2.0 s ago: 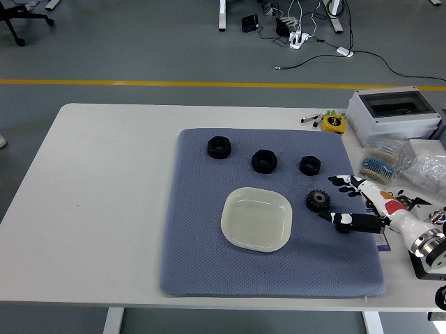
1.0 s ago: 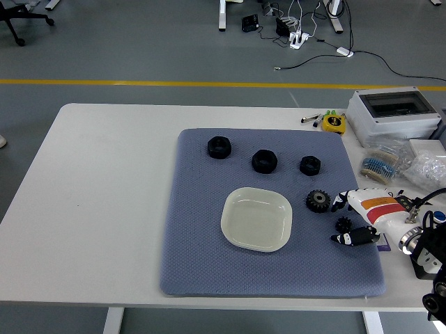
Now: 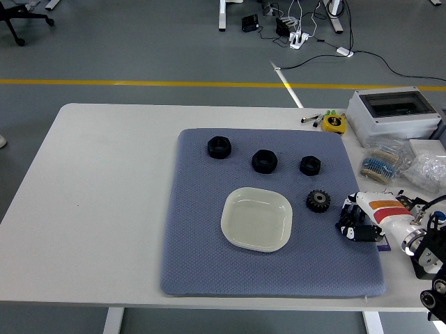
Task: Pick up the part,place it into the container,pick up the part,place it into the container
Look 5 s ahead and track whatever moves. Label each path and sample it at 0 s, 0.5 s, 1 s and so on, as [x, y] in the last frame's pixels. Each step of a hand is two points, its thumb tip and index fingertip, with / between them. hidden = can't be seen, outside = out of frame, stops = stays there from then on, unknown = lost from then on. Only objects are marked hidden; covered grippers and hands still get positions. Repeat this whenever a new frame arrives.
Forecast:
small black gear: [346, 223] [346, 223] [339, 212] [282, 216] [262, 211] [263, 221] stops
white five-fingered robot hand: [336, 225]/[341, 219] [334, 227]/[340, 216] [327, 216]/[333, 205] [270, 223]/[276, 210] [251, 218]/[256, 205] [250, 227]/[242, 182] [297, 180]/[297, 137] [317, 204]/[316, 168] [313, 214]/[310, 179] [309, 214]/[310, 184] [309, 214]/[314, 191]

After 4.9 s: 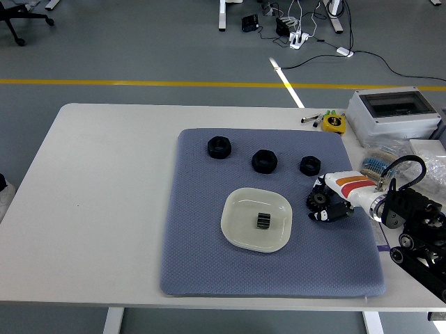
small black gear: [263, 221] [263, 221] [263, 221] [263, 221] [263, 220] [259, 217] [256, 213] stops
large black gear: [318, 201] [318, 200] [312, 191] [285, 184] [247, 219] [247, 230] stops
white five-fingered robot hand: [309, 215]/[314, 191] [308, 210]/[314, 190] [300, 201]/[309, 181] [273, 196]/[280, 173] [238, 234]/[239, 205] [240, 238]/[232, 201] [254, 215]/[244, 165] [297, 150]/[301, 121] [364, 110]/[363, 90] [394, 97]/[388, 84] [392, 101]/[384, 89]

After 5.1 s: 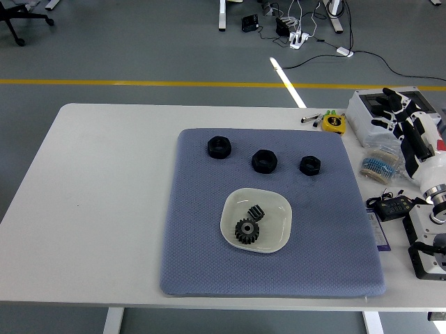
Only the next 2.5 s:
white five-fingered robot hand: [392, 102]/[383, 90] [378, 106]/[370, 99] [378, 109]/[366, 103] [388, 105]/[370, 100] [405, 98]/[385, 94] [429, 95]/[408, 92]

